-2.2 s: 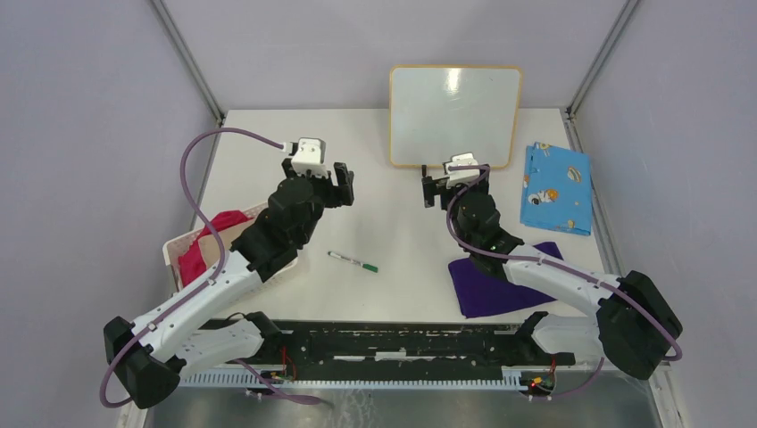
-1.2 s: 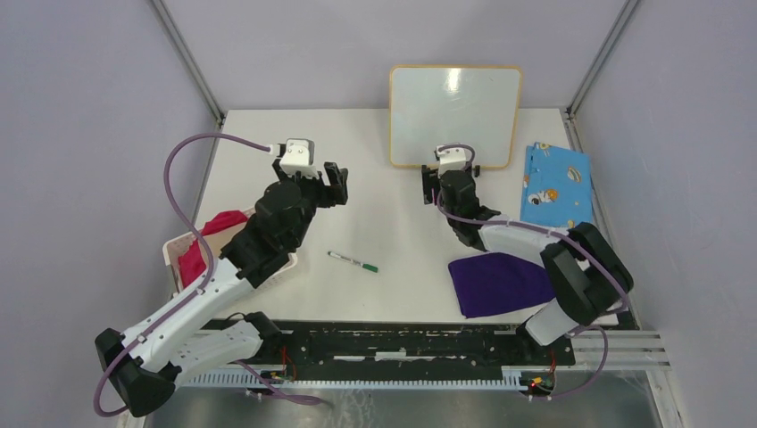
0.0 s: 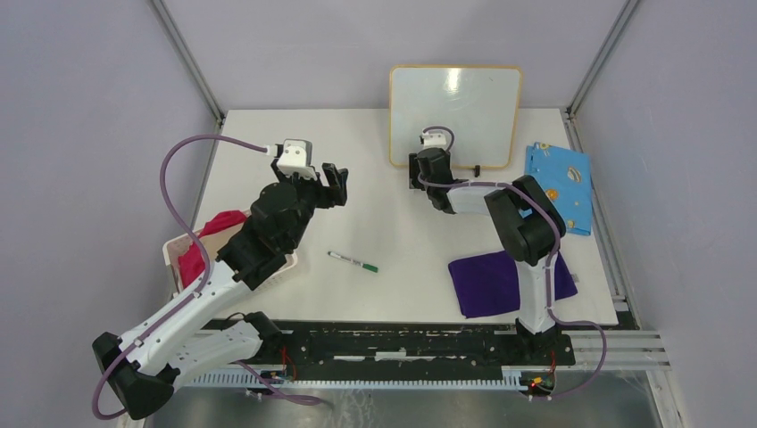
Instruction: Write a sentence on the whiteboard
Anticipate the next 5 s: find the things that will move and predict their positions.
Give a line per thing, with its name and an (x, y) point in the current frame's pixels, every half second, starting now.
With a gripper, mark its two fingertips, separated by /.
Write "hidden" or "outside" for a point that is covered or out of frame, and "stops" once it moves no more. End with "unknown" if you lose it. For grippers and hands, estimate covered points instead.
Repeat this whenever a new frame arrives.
yellow-framed whiteboard: (454, 117) (454, 117) (454, 117) (454, 126) (454, 141) (443, 163) (421, 170) (406, 171) stops
robot's right gripper: (416, 174)/(436, 172) (418, 173)/(431, 172) (421, 170)/(428, 170) (424, 173)/(428, 172) (427, 199)/(431, 199) (414, 224)/(418, 223) (386, 229)/(391, 229) (373, 234)/(388, 231) (396, 232)/(418, 228) (441, 243)/(463, 240) (432, 231)/(451, 227)

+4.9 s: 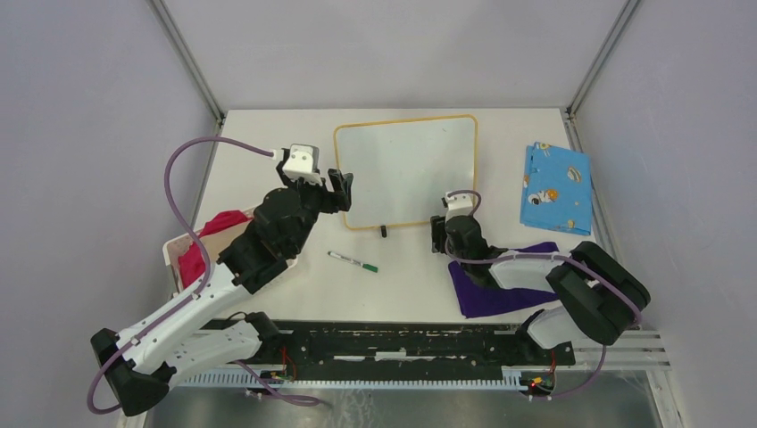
white marker pen: (351, 260) (351, 260) (351, 260) (351, 260) (351, 260) (351, 260) (352, 261) (352, 261) hidden hidden (400, 274)
green marker cap: (370, 267) (370, 267) (370, 267) (370, 267) (370, 267) (370, 267) hidden hidden hidden hidden (419, 284)
robot's left gripper: (319, 170)/(350, 174) (320, 170)/(351, 174) (320, 170)/(351, 174) (320, 170)/(351, 174) (308, 170)/(339, 172) stops
robot's right gripper: (433, 232)/(452, 228) (432, 227)/(444, 224) (434, 227)/(439, 226) (428, 227)/(442, 223) (385, 257)/(397, 243) (352, 262)/(362, 246) (355, 269)/(361, 257) (372, 266)/(374, 264) (407, 280)/(411, 274) (398, 275)/(404, 266) (400, 276)/(402, 272)

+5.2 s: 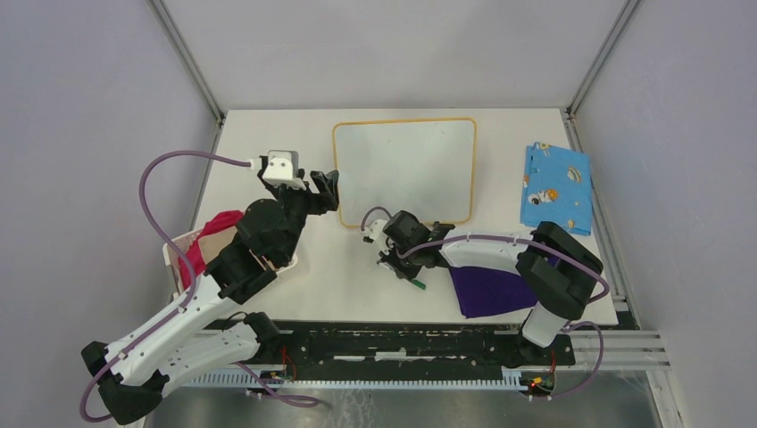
white marker pen: (400, 274) (399, 237) (427, 214) (442, 203) (438, 205) (434, 205) (434, 203) (425, 198) (417, 224) (403, 223) (403, 219)
green marker cap: (419, 284) (414, 256) (425, 235) (428, 226) (422, 228) (419, 228) (421, 226) (409, 220) hidden (371, 218) (373, 215)
robot's left gripper: (304, 169)/(335, 170) (303, 169)/(335, 171) (343, 157)/(373, 175) (407, 202)/(416, 236) (419, 206)/(421, 239) (425, 215)/(425, 239) (425, 231)/(425, 235) (413, 222)/(414, 227) (389, 222)/(390, 227) (370, 210)/(371, 215) (369, 207)/(370, 212)
robot's right gripper: (401, 273)/(401, 273) (401, 237)/(401, 237) (431, 205)/(431, 205) (440, 204)/(440, 204) (432, 209)/(432, 209) (429, 209)/(429, 209) (428, 209)/(428, 209) (438, 224)/(454, 188) (453, 218)/(477, 184) (430, 231)/(450, 201) (418, 224)/(438, 197)

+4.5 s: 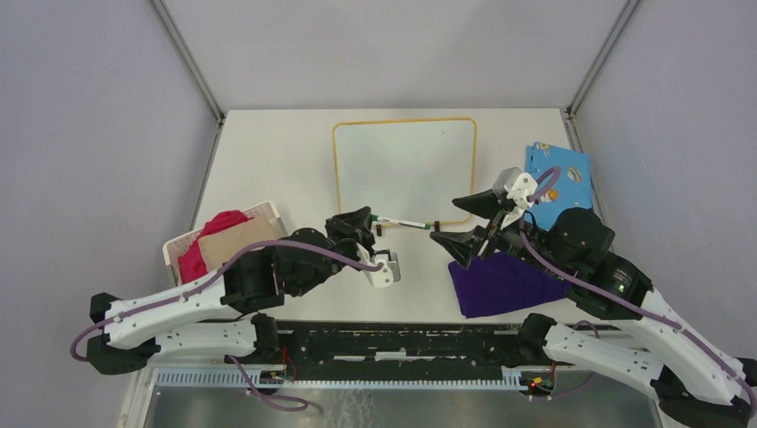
white marker pen: (402, 222) (403, 219) (403, 222) (404, 229) (402, 232) (402, 232) (407, 234) (412, 235) (450, 223) (464, 226) (474, 227)
robot's left gripper: (370, 210)/(371, 215) (369, 207)/(370, 211) (370, 216)/(370, 220) (369, 214)/(369, 219) (367, 214)/(367, 218) (366, 214)/(366, 219) (374, 215)/(373, 219) (364, 207)/(363, 211) (358, 207)/(358, 211) (364, 255)/(367, 258) (366, 254)/(367, 258)
robot's right gripper: (430, 231)/(450, 201) (418, 224)/(438, 197) (405, 219)/(424, 194) (391, 233)/(402, 217) (385, 238)/(392, 228) (387, 232)/(388, 231) (396, 235)/(398, 233) (410, 242)/(411, 240) (440, 226)/(442, 224) (460, 230)/(462, 229) (465, 230)/(467, 229)

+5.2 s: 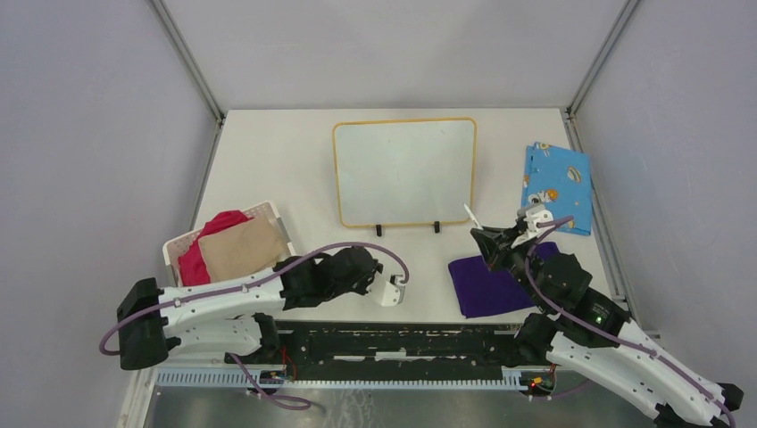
robot's left gripper: (360, 256)/(359, 259) (364, 260)/(362, 264) (371, 267)/(369, 270) (371, 273)/(369, 276) (371, 273)/(369, 276) (373, 271)/(369, 277) (375, 257)/(364, 277) (374, 207)/(378, 244) (371, 233)/(400, 248) (378, 269)/(394, 268) (369, 274)/(392, 267)

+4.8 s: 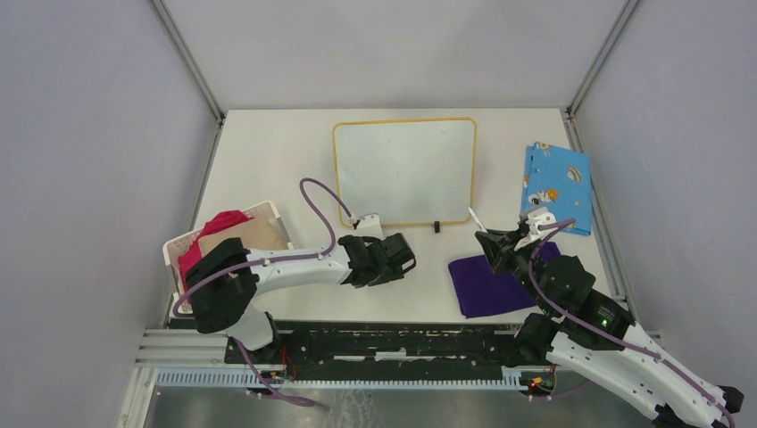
white marker pen: (484, 228) (485, 227) (486, 227) (487, 226) (487, 226) (487, 226) (487, 225) (462, 224) (434, 250) (426, 256) (428, 254)
robot's left gripper: (368, 276)/(393, 270) (366, 272)/(384, 265) (366, 271)/(378, 266) (366, 272)/(374, 269) (356, 268)/(362, 267) (351, 268)/(367, 267) (354, 234)/(383, 229) (365, 171)/(393, 189) (398, 218)/(398, 261) (408, 233)/(407, 260) (411, 240)/(410, 253)
robot's right gripper: (477, 231)/(479, 230) (479, 230)/(482, 229) (480, 230)/(482, 229) (480, 230)/(482, 229) (481, 230)/(483, 228) (481, 229)/(484, 228) (481, 228)/(483, 227) (457, 228)/(458, 225) (432, 257)/(432, 254) (424, 259)/(424, 256) (424, 256)/(424, 253)

